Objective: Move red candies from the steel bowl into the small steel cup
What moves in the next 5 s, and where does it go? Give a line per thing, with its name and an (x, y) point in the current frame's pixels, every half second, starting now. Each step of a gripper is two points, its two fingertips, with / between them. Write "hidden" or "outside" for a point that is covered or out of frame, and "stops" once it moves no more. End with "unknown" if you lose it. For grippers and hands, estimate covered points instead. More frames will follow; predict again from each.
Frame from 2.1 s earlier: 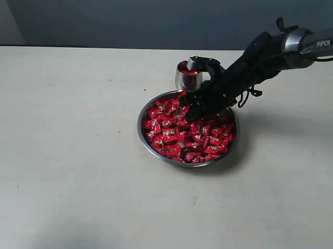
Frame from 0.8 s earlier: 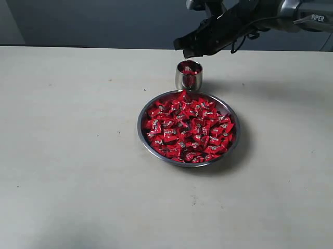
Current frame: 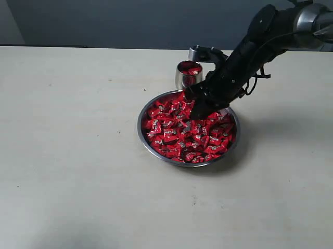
red wrapped candy: (197, 127) (196, 128) (196, 129) (196, 129) (195, 128) (194, 126) (194, 128) (194, 130) (198, 127) (196, 60) (187, 67)
robot's right gripper: (191, 117)/(196, 117) (192, 132)/(203, 130) (194, 110)/(194, 110) (196, 108)/(204, 107) (189, 135)/(206, 132) (196, 136)/(197, 136) (194, 107)/(196, 106) (189, 139)/(201, 138) (194, 128)/(195, 128) (198, 59)/(198, 59) (184, 64)/(197, 61)

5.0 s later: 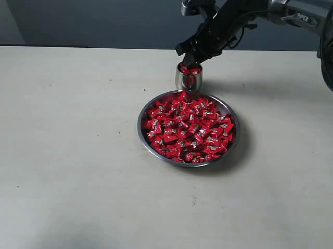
robot's right gripper: (184, 64)/(197, 61) (196, 33)/(197, 33) (206, 3)/(206, 3) (216, 4)/(217, 3) (232, 44)/(232, 44) (239, 63)/(239, 63) (237, 75)/(237, 75) (207, 117)/(207, 117) (177, 120)/(178, 120) (162, 126)/(177, 118) (162, 125)/(177, 117)

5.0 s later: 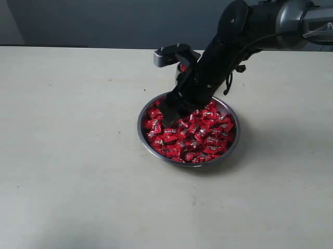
robot's right gripper: (162, 125)/(177, 117) (163, 128)/(178, 120) (163, 128)/(178, 120) (163, 127)/(178, 120) (162, 126)/(177, 118) (162, 126)/(177, 118) (162, 123)/(177, 115) (159, 121)/(175, 114) (159, 122)/(175, 115) (154, 121)/(170, 115) (144, 121)/(161, 115)

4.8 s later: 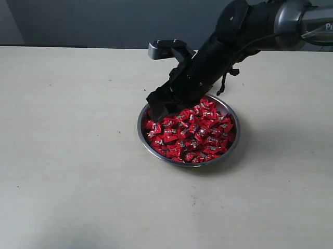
red wrapped candy: (155, 126) (155, 126) (155, 126) (155, 127) (160, 118) (178, 86) (193, 63) (190, 67) (192, 70) stops
robot's right gripper: (149, 121)/(165, 115) (150, 120)/(167, 114) (155, 121)/(172, 115) (143, 124)/(160, 121) (148, 125)/(154, 124) (176, 69)/(183, 69) (186, 57)/(192, 58) (189, 45)/(204, 44) (200, 50)/(208, 50) (218, 67)/(225, 66) (233, 76)/(240, 75)

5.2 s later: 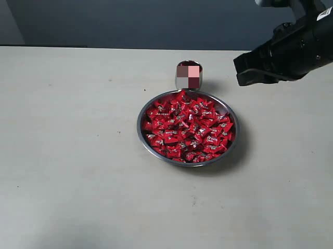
red wrapped candy: (170, 124) (170, 124) (170, 124) (170, 124) (170, 124) (169, 126) (169, 126) (169, 126) (170, 109) (183, 70) (193, 56)
robot's right gripper: (237, 80)/(245, 79) (239, 72)/(247, 71) (228, 87)/(239, 86) (198, 123)/(215, 122) (160, 119)/(176, 116) (168, 128)/(170, 127) (164, 106)/(164, 106) (159, 125)/(173, 123) (163, 128)/(164, 127) (192, 53)/(192, 53) (191, 60)/(192, 60)

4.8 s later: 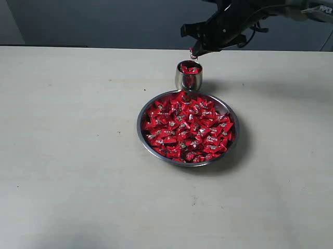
red wrapped candy: (194, 54) (191, 60) (188, 65) hidden hidden hidden hidden hidden hidden (188, 65) (188, 65)
red wrapped candy: (162, 119) (162, 119) (162, 119) (162, 108) (161, 97) (161, 87) (172, 91) (177, 116) (180, 120) stops
robot's right gripper: (194, 54)/(194, 54) (183, 54)/(196, 56) (168, 59)/(186, 59) (162, 118)/(179, 113) (163, 128)/(175, 126) (169, 97)/(177, 95) (182, 108)/(190, 106) (186, 131)/(194, 129) (189, 132)/(196, 130) (189, 89)/(196, 86) (184, 66)/(191, 65)

